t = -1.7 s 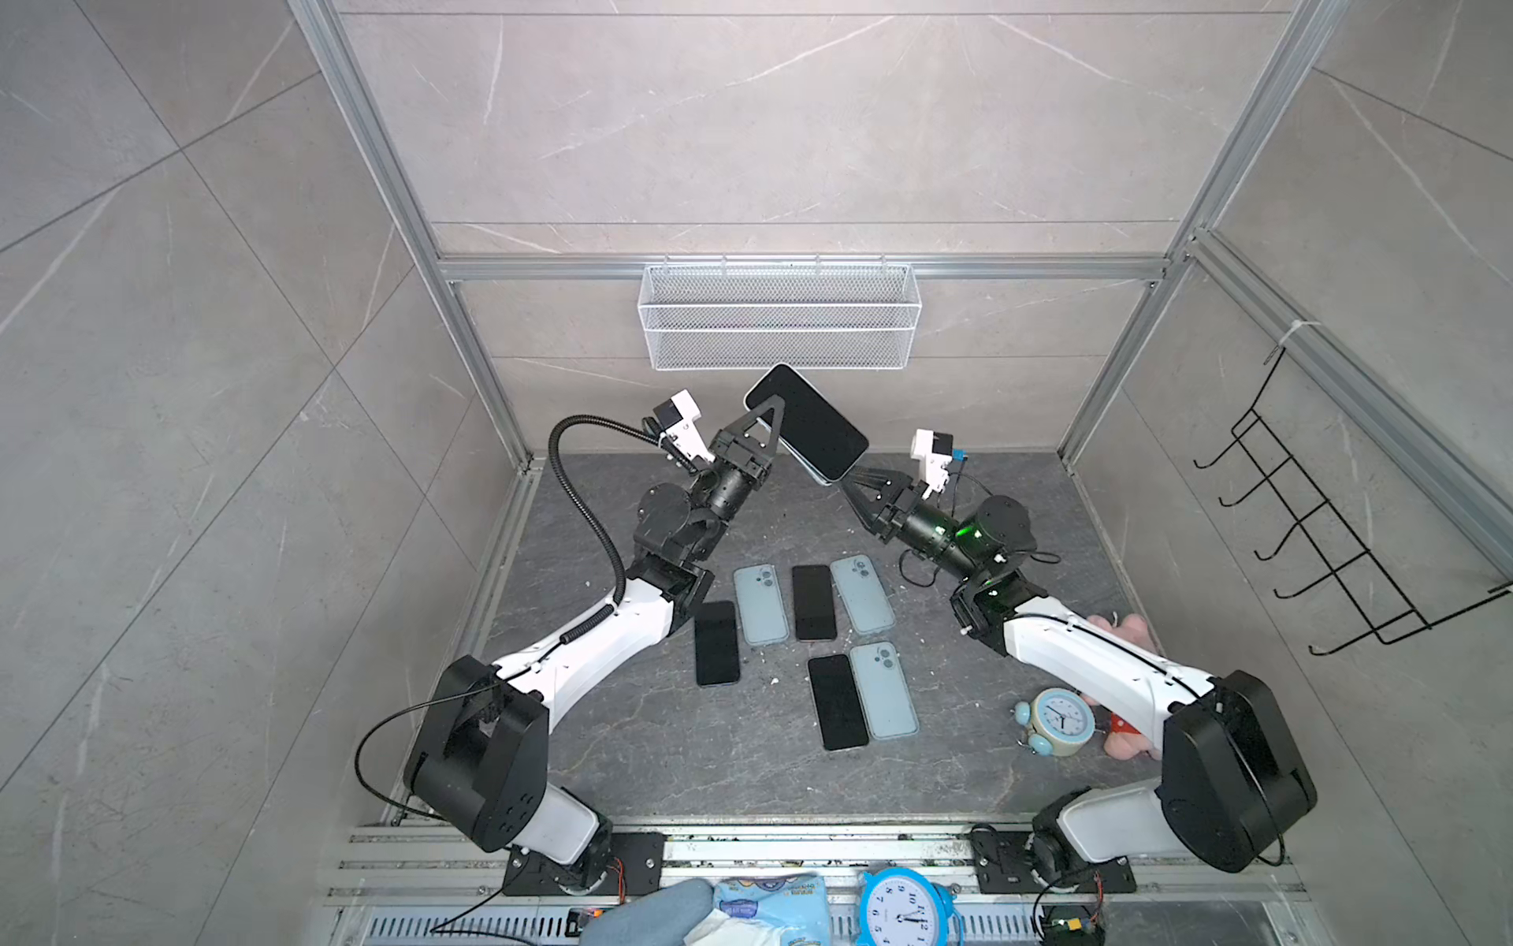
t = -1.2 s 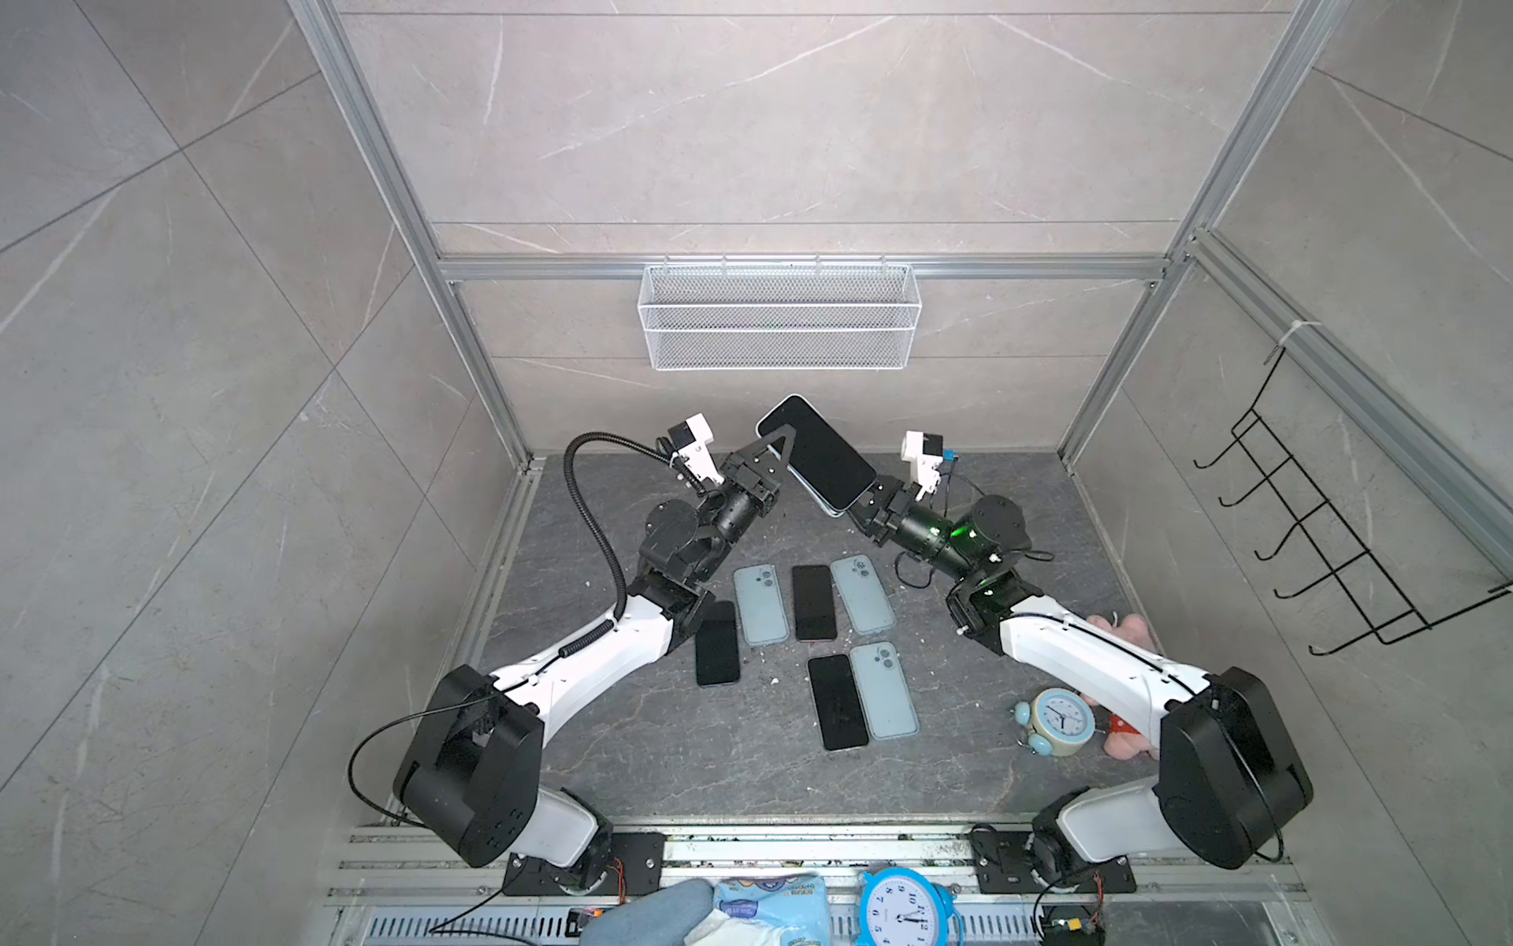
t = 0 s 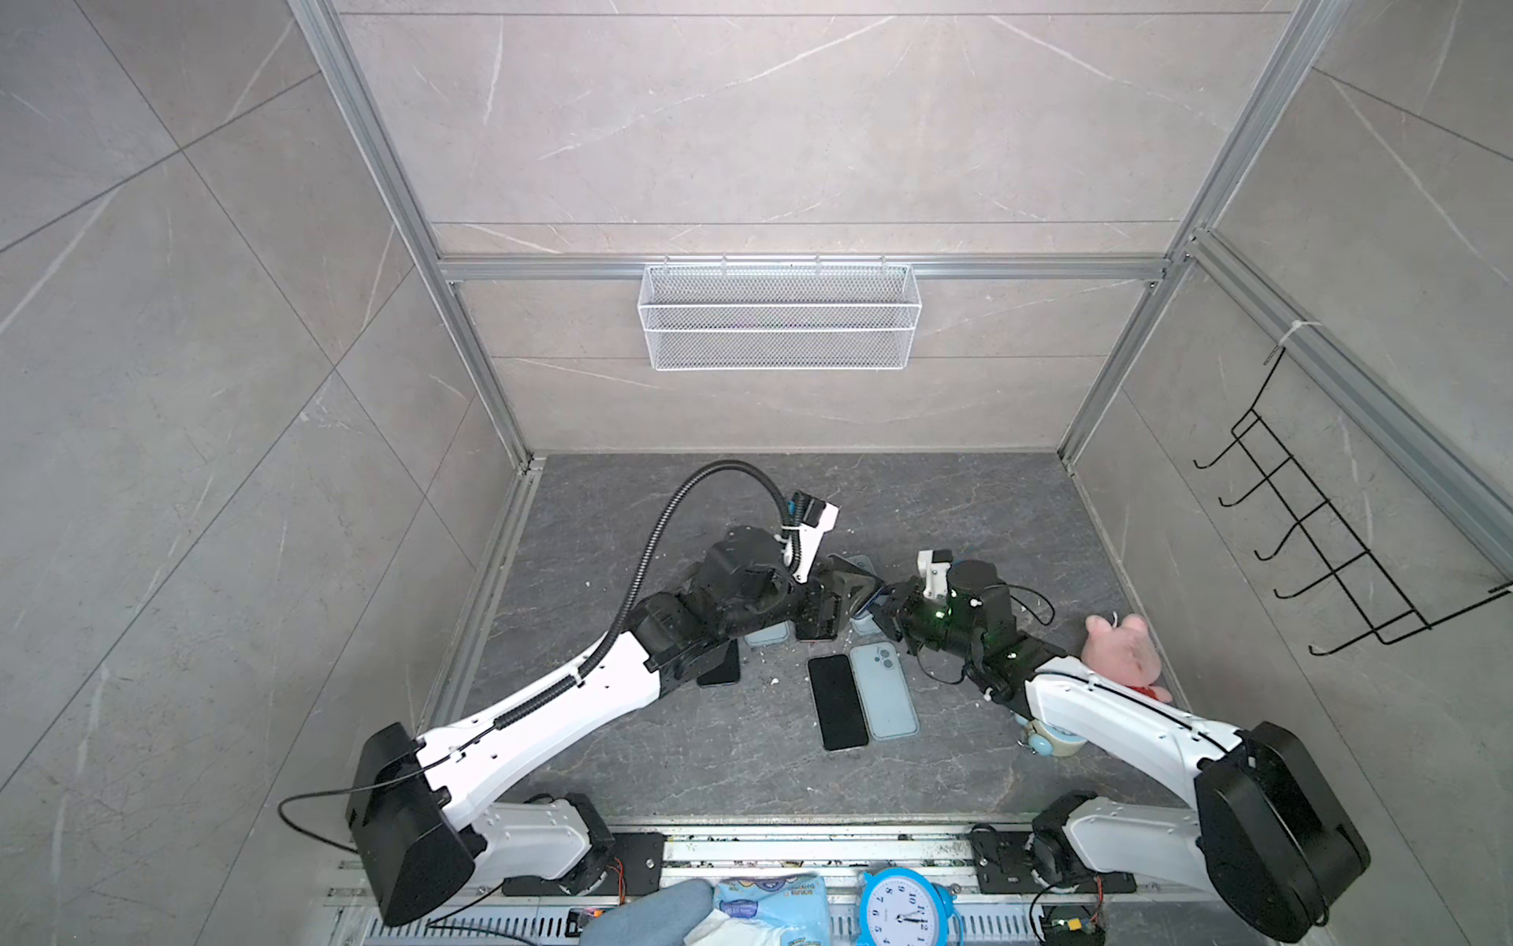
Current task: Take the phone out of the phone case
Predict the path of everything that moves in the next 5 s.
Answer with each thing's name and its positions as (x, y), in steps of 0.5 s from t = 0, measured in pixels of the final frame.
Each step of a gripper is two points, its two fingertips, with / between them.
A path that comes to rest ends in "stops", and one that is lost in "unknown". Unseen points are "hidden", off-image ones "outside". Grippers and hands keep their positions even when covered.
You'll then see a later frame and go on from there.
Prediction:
black phone: (844, 596) (844, 606) (843, 615) (842, 617) (839, 617) (812, 623) (778, 646) (728, 723) (710, 731) stops
light blue phone case: (846, 598) (848, 606) (848, 613) (846, 613) (846, 613) (844, 623) (837, 644) (818, 696) (806, 700) (792, 700) (778, 700)
robot's left gripper: (832, 562)/(869, 582) (829, 597)/(862, 624) (831, 600)/(858, 623) (827, 597)/(854, 620) (827, 598)/(849, 617) (822, 611)/(825, 614) (754, 642)/(757, 645) (729, 727)/(729, 732) (718, 729)/(718, 734) (714, 714)/(714, 718) (706, 724)/(706, 734)
robot's right gripper: (857, 593)/(858, 597) (855, 596)/(857, 600) (850, 596)/(851, 600) (846, 602)/(847, 606) (847, 603)/(848, 606) (840, 614)/(841, 618) (855, 647)/(857, 651) (829, 704)/(832, 709) (816, 707)/(819, 711) (802, 709)/(804, 714) (785, 712)/(787, 717)

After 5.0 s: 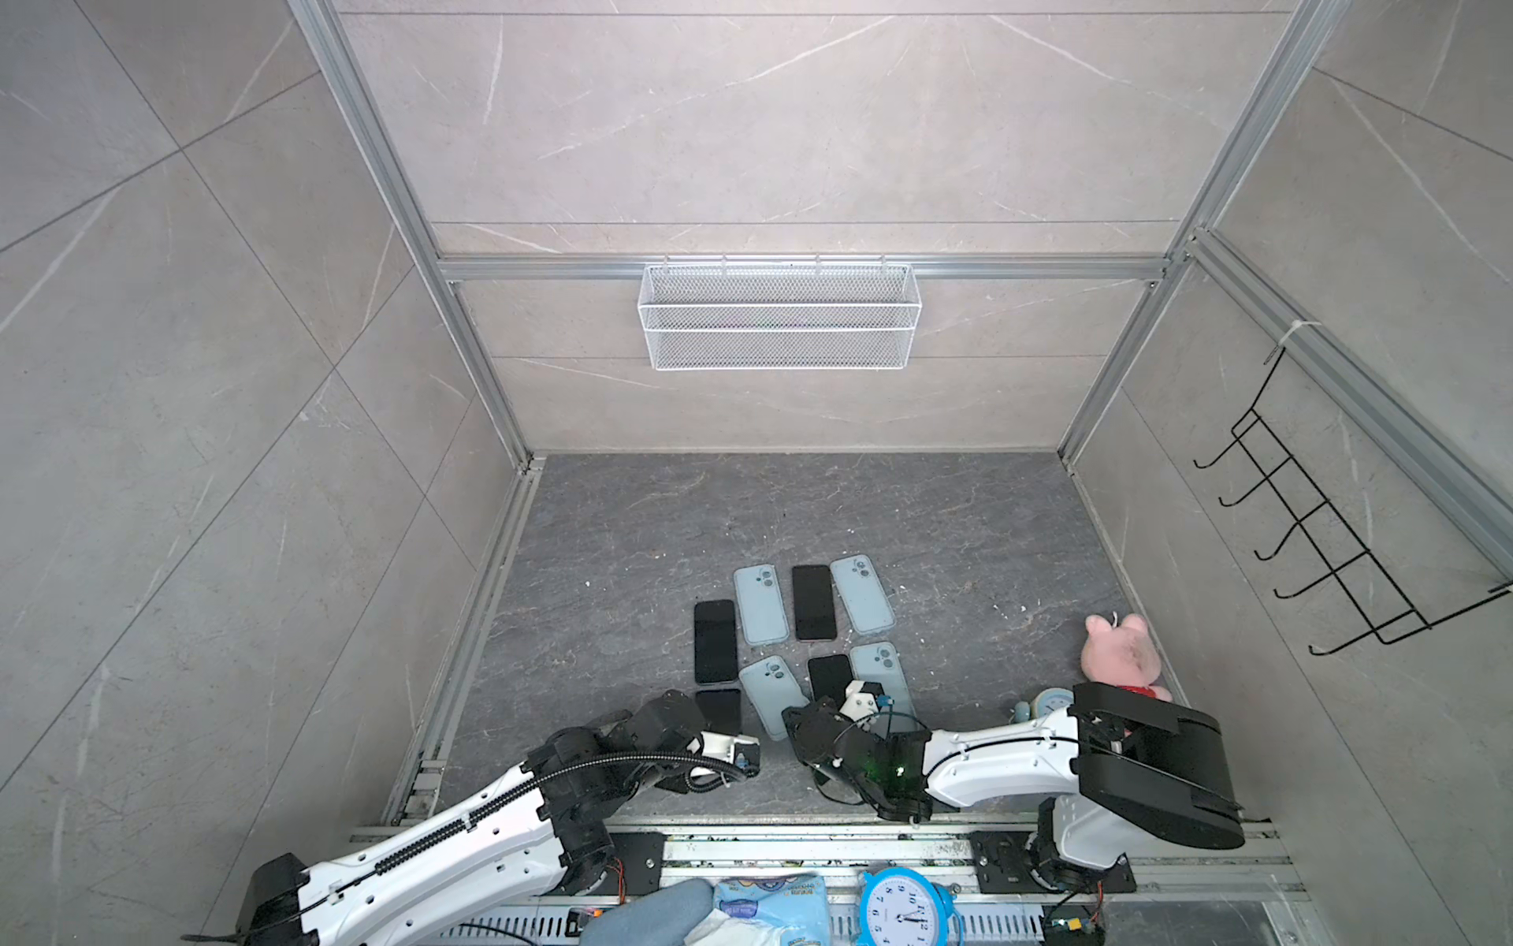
robot's left gripper: (706, 724)/(706, 734) (700, 746)/(695, 770) (700, 746)/(693, 783) (695, 630)/(729, 679) (628, 705)/(693, 707) (645, 733)/(706, 719) (659, 726)/(719, 713) (668, 696)/(721, 685) (671, 688)/(713, 680) (661, 716)/(707, 703) (675, 756)/(720, 742)
robot's right gripper: (785, 712)/(787, 717) (792, 722)/(795, 729) (780, 717)/(793, 746) (774, 707)/(812, 748) (784, 704)/(829, 724) (781, 714)/(822, 721) (769, 728)/(808, 733) (782, 727)/(825, 733) (779, 735)/(822, 740) (784, 737)/(828, 742) (797, 722)/(843, 728)

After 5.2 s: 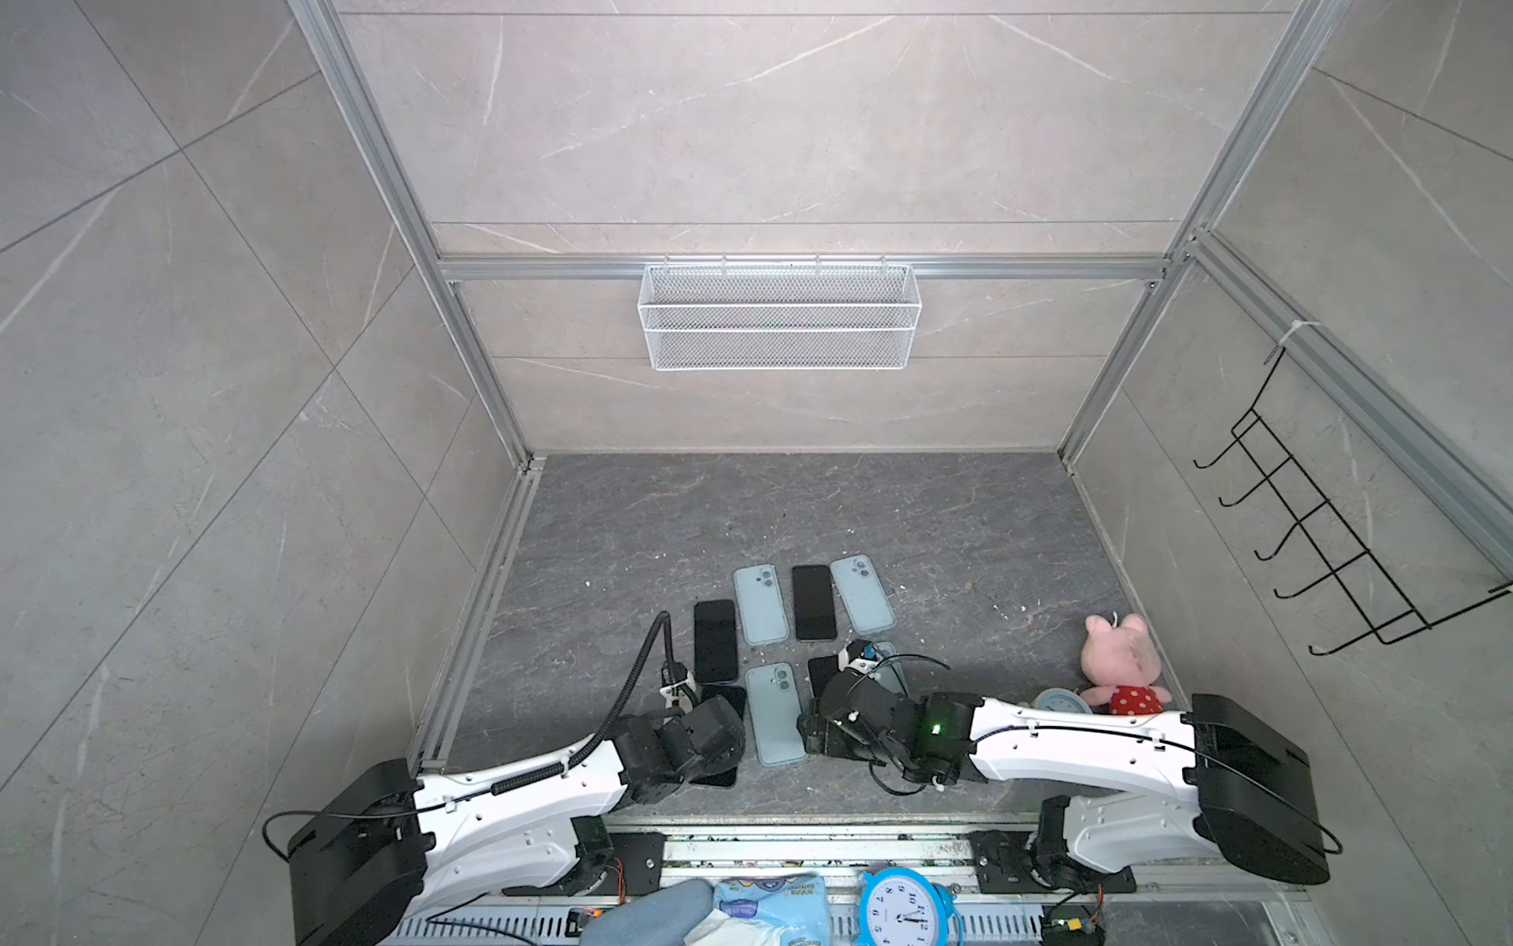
black phone: (719, 736) (740, 731) stops
robot's left gripper: (687, 751)/(730, 738) (717, 737)/(755, 725) (715, 736)/(759, 722) (659, 668)/(710, 647) (690, 654)/(737, 638) (711, 631)/(755, 616) (710, 619)/(758, 606) (763, 534)/(773, 534) (772, 551)/(778, 551) (777, 562)/(780, 563) (771, 576)/(777, 576)
robot's right gripper: (799, 723)/(845, 729) (805, 729)/(852, 734) (809, 730)/(856, 736) (825, 644)/(874, 651) (864, 613)/(909, 624) (875, 611)/(918, 625) (870, 594)/(911, 608) (870, 563)/(907, 575) (866, 566)/(904, 578) (848, 542)/(883, 553) (820, 532)/(829, 535)

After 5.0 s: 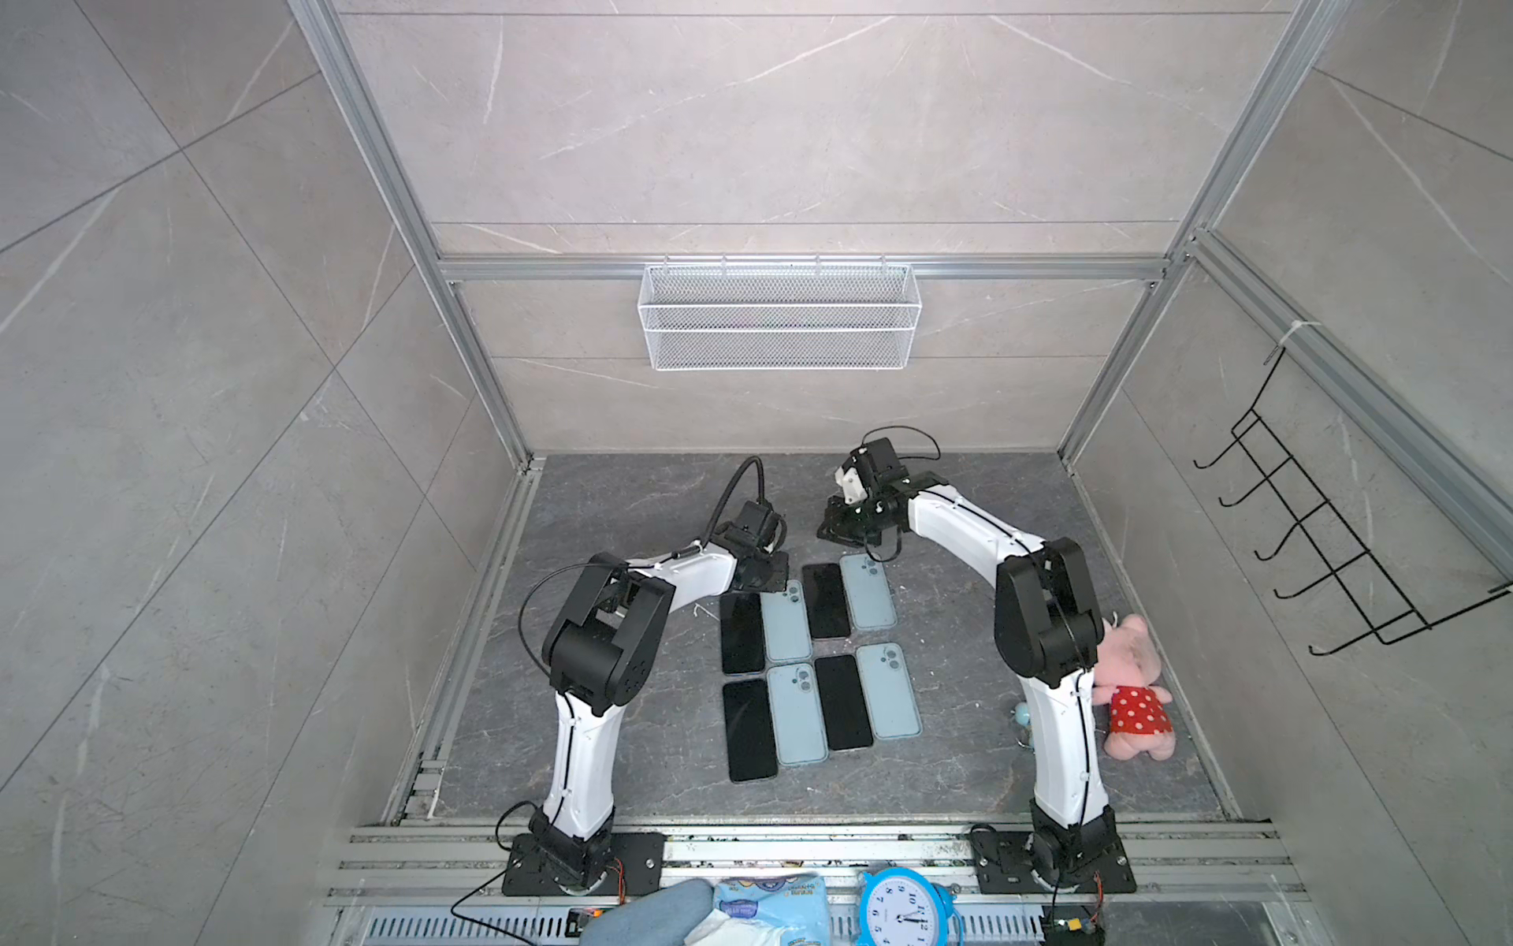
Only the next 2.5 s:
robot's left gripper: (769, 576)/(776, 576) (743, 528)/(778, 528) (703, 531)/(751, 529) (616, 587)/(674, 571) (550, 624)/(613, 606) (562, 601)/(619, 591)
robot's right gripper: (818, 534)/(827, 536) (811, 551)/(814, 552) (814, 567)/(820, 568) (847, 490)/(896, 498) (979, 606)/(1040, 621) (978, 575)/(1037, 587)

